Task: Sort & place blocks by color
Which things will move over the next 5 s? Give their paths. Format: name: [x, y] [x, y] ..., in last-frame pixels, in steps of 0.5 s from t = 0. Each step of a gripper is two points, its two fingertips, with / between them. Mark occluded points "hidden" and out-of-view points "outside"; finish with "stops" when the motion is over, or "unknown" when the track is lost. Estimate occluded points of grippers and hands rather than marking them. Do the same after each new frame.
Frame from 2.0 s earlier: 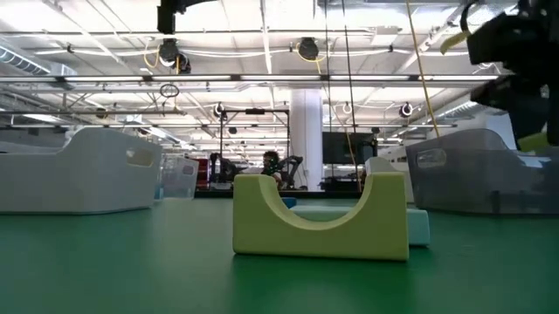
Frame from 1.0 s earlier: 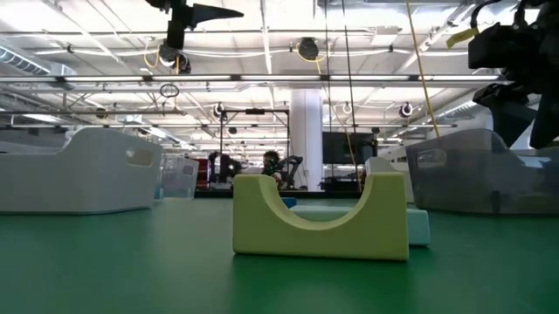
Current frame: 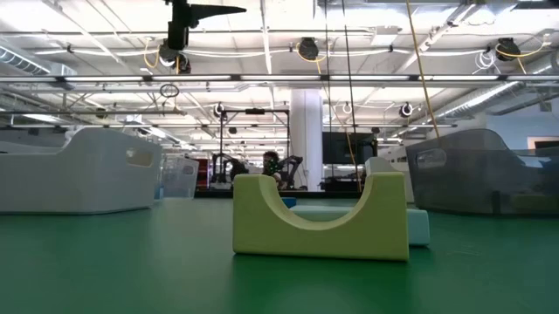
robot's left gripper: [248, 8]/outside [248, 16]/outside [245, 29]/outside [245, 30]/outside [245, 30]/outside [249, 12]/outside outside outside outside outside outside
robot's right gripper: outside outside outside outside outside outside/[477, 7] outside outside outside outside outside

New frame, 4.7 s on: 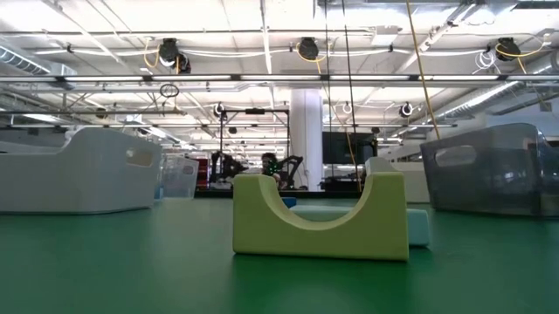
light teal cube block: hidden hidden [238, 37] [84, 93] [52, 127] hidden hidden hidden hidden hidden hidden
flat blue block: [279, 202] [279, 202] [279, 202] [279, 202] [279, 202] [279, 202] [279, 202] hidden hidden hidden [278, 88]
robot's left gripper: outside outside [251, 52]/[259, 32] [81, 116]/[98, 112] [50, 139]/[70, 139] [51, 160]/[72, 163] [40, 156]/[80, 160] [83, 117]/[123, 110] [140, 92]/[175, 73] [203, 58]/[232, 22] [236, 52]/[260, 22]
robot's right gripper: outside outside outside/[372, 11] [341, 42]/[349, 61] [299, 95]/[308, 108] [282, 145]/[282, 149] [287, 173]/[281, 168] [277, 181]/[271, 179] [283, 214]/[274, 210] [278, 206]/[274, 204] [280, 77]/[278, 79]

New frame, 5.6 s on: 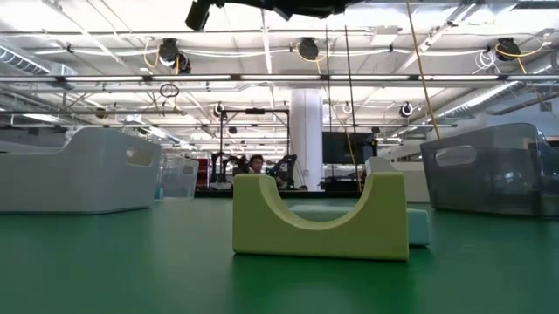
flat blue block: hidden [285, 2] [239, 71] [169, 126] [142, 144] hidden hidden hidden hidden hidden hidden
robot's left gripper: [275, 7]/outside outside [241, 76]/[246, 72] [170, 126]/[175, 126] [138, 163]/[144, 164] [141, 171]/[152, 172] [149, 154]/[171, 153] [185, 102]/[208, 90] outside outside outside
robot's right gripper: [276, 1]/[275, 5] [296, 13]/[293, 23] [366, 10]/[360, 29] [338, 14]/[339, 41] [322, 7]/[324, 36] outside/[308, 30] outside/[321, 31] [351, 52]/[344, 73] [359, 49]/[344, 70] [365, 66]/[344, 86] [357, 73]/[338, 89]

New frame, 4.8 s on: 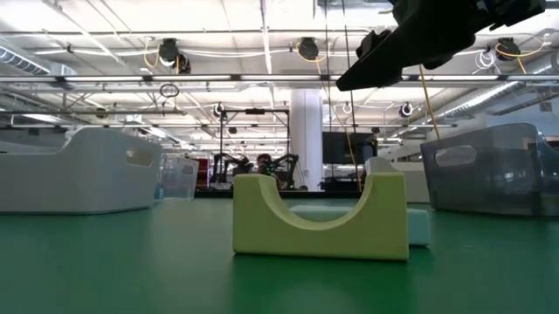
green cylinder block: hidden hidden hidden hidden hidden [46, 79] [199, 44] [268, 35] [274, 36] [274, 36] [282, 40]
robot's left gripper: outside outside outside outside outside [55, 81]/[86, 71] [222, 47]/[236, 31] [267, 39]/[278, 23] [270, 44]/[281, 28] [270, 44]/[281, 28] [267, 48]/[285, 22]
robot's right gripper: [363, 69]/[342, 86] [347, 79]/[332, 94] [342, 82]/[329, 96] [342, 82]/[329, 96] [343, 80]/[330, 94] [338, 20]/[331, 38] outside [300, 23]/[302, 33] [276, 58]/[279, 59] [274, 52]/[279, 56] [278, 52]/[281, 58]

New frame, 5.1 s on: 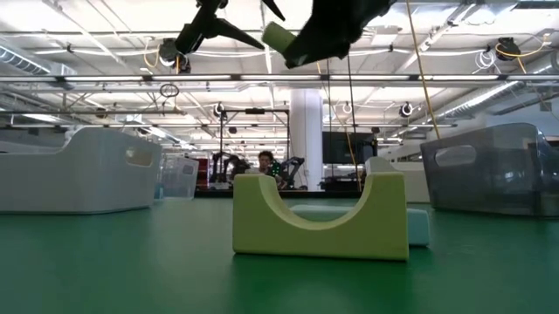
green cylinder block: [284, 41] [393, 65] [488, 96] [517, 150] [530, 173] [543, 195] stops
robot's left gripper: [267, 48]/[286, 21] [266, 53]/[285, 27] [259, 61]/[279, 36] [259, 61]/[279, 36] [258, 59]/[279, 34] [245, 28]/outside outside outside outside outside outside
robot's right gripper: [288, 58]/[290, 63] [415, 73]/[411, 80] [529, 105]/[521, 111] [554, 174]/[547, 175] [557, 149]/[545, 163] [508, 35]/[494, 74] [496, 38]/[470, 71] [450, 43]/[431, 66] [448, 44]/[430, 67] [447, 45]/[430, 68] [443, 47]/[427, 70]

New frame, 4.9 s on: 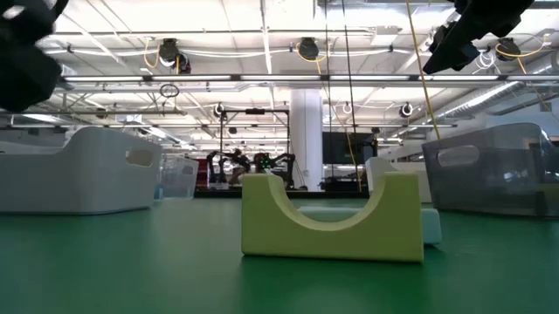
off-white rectangular block: hidden [279, 11] [292, 17] [304, 14] [315, 17] [331, 32] [356, 58] [406, 123] [412, 154] hidden hidden
robot's left gripper: outside [226, 46]/[243, 16] [302, 25]/[309, 4] [304, 19]/outside [307, 16]/outside [304, 23]/outside [302, 33]/outside [302, 34]/outside [302, 34]/outside [306, 41]/outside [292, 3]/outside
robot's right gripper: [443, 47]/[427, 70] [410, 47]/[403, 64] [359, 9]/[359, 46] outside/[320, 36] outside/[294, 23] outside/[297, 12] [352, 48]/[353, 64] [404, 129]/[411, 132] [407, 153]/[418, 153] [400, 103]/[407, 113] [409, 70]/[413, 86]

